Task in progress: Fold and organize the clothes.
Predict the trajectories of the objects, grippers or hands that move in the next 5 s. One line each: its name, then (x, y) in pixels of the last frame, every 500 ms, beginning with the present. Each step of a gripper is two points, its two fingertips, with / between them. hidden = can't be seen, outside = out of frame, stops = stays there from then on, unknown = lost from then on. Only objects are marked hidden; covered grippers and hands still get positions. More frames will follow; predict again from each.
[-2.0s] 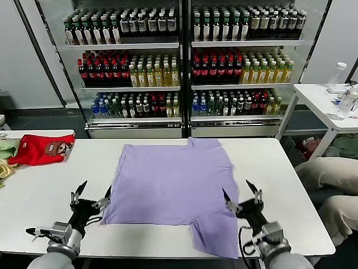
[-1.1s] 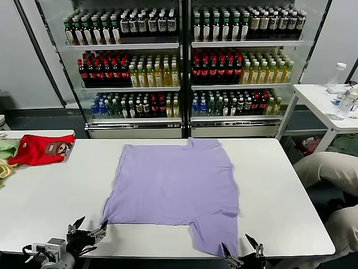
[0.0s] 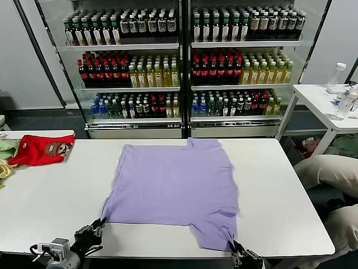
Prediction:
purple T-shirt: (178, 188) (179, 194) (178, 196) (177, 190) (177, 187) (177, 184) (177, 184) (177, 184) (177, 184) (177, 187) (177, 192)
robot's left gripper: (103, 222)/(104, 222) (105, 234)/(106, 234) (98, 235)/(100, 236) (105, 212)/(106, 212) (112, 199)/(113, 199) (111, 193)/(112, 193) (103, 189)/(115, 190) (97, 200)/(119, 201) (102, 208)/(118, 208) (109, 209)/(113, 209) (108, 210)/(109, 210)
robot's right gripper: (233, 242)/(231, 243) (248, 240)/(246, 241) (249, 224)/(247, 225) (244, 203)/(243, 203) (239, 190)/(237, 191) (233, 185)/(232, 186) (233, 181)/(223, 184) (247, 191)/(226, 196) (242, 203)/(227, 206) (235, 208)/(232, 208) (238, 215)/(236, 215)

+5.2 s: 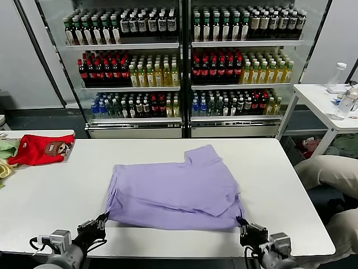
purple T-shirt: (177, 193) (176, 197) (175, 201) (175, 203) (175, 203) (175, 203) (174, 202) (174, 202) (173, 204) (172, 209) (171, 211)
robot's left gripper: (107, 214)/(108, 214) (97, 220)/(104, 221) (90, 192)/(110, 194) (94, 177)/(113, 179) (100, 171)/(118, 174) (101, 169)/(118, 172) (108, 170)/(116, 171) (111, 170)/(112, 170) (109, 171)/(110, 171) (108, 181)/(109, 181) (108, 185)/(109, 185)
robot's right gripper: (238, 223)/(236, 223) (242, 223)/(235, 225) (238, 177)/(219, 180) (224, 150)/(205, 152) (221, 149)/(203, 151) (219, 151)/(202, 152) (214, 152)/(206, 153) (212, 148)/(210, 148) (219, 155)/(217, 155) (225, 169)/(224, 169) (229, 177)/(228, 177)

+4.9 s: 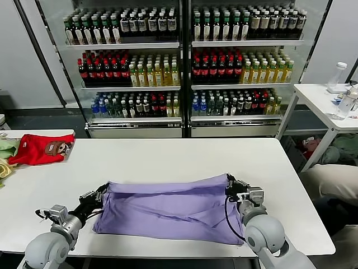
purple T-shirt: (171, 211) (171, 212) (171, 213) (171, 213) (171, 214) (171, 214) (171, 214) (167, 214) (146, 213) (123, 212) (138, 210)
robot's left gripper: (108, 184)/(109, 184) (106, 188)/(107, 188) (106, 192)/(107, 192) (104, 193)/(105, 193) (97, 198)/(106, 199) (91, 202)/(112, 202) (96, 208)/(111, 206) (107, 209)/(110, 208) (71, 199)/(73, 199) (69, 185)/(71, 185) (130, 182)/(131, 182)
robot's right gripper: (229, 176)/(227, 176) (231, 180)/(229, 180) (230, 186)/(229, 186) (230, 190)/(228, 190) (233, 196)/(224, 197) (243, 202)/(221, 204) (244, 204)/(220, 208) stops

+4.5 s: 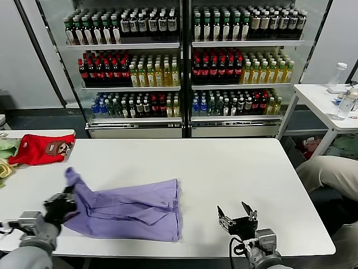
purple T-shirt: (123, 212) (138, 210) (147, 210) (145, 212) (145, 212) (145, 212) (145, 212) (102, 208) (97, 204) (136, 201) (151, 202)
robot's left gripper: (69, 185)/(71, 185) (130, 182)/(131, 182) (154, 182)/(158, 182) (133, 174)/(151, 175) (102, 200)/(124, 200) (104, 209)/(121, 207) (116, 209)/(120, 208) (83, 199)/(85, 199) (28, 180)/(30, 180) (129, 186)/(130, 187) (135, 160)/(150, 160)

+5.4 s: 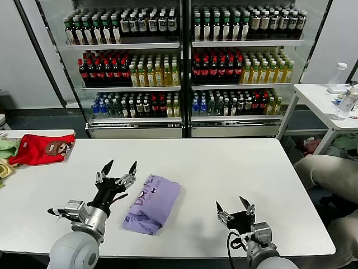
purple T-shirt: (153, 205) (153, 205) (153, 205) (153, 205) (153, 205) (152, 205) (153, 204) (154, 202) (158, 203) (169, 204) (185, 205)
robot's left gripper: (112, 161)/(135, 162) (112, 170)/(135, 171) (96, 168)/(120, 170) (79, 170)/(104, 171) (69, 171)/(94, 171) (66, 172)/(92, 172) (64, 173)/(89, 173) (63, 174)/(88, 174) (69, 174)/(94, 175) (73, 176)/(98, 176) (79, 175)/(104, 177)
robot's right gripper: (239, 199)/(216, 204) (235, 193)/(212, 199) (212, 178)/(190, 184) (180, 174)/(158, 181) (164, 180)/(143, 187) (156, 185)/(135, 191) (154, 192)/(144, 195) (156, 187)/(155, 188) (179, 183)/(177, 184) (202, 193)/(201, 194) (221, 189)/(220, 190)

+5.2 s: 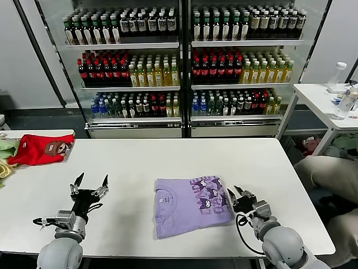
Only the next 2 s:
robot's left gripper: (82, 175)/(106, 177) (84, 172)/(108, 173) (94, 159)/(118, 162) (91, 156)/(116, 160) (95, 155)/(120, 159)
robot's right gripper: (231, 188)/(226, 191) (249, 177)/(231, 182) (256, 160)/(234, 166) (266, 149)/(244, 155) (276, 147)/(253, 152)

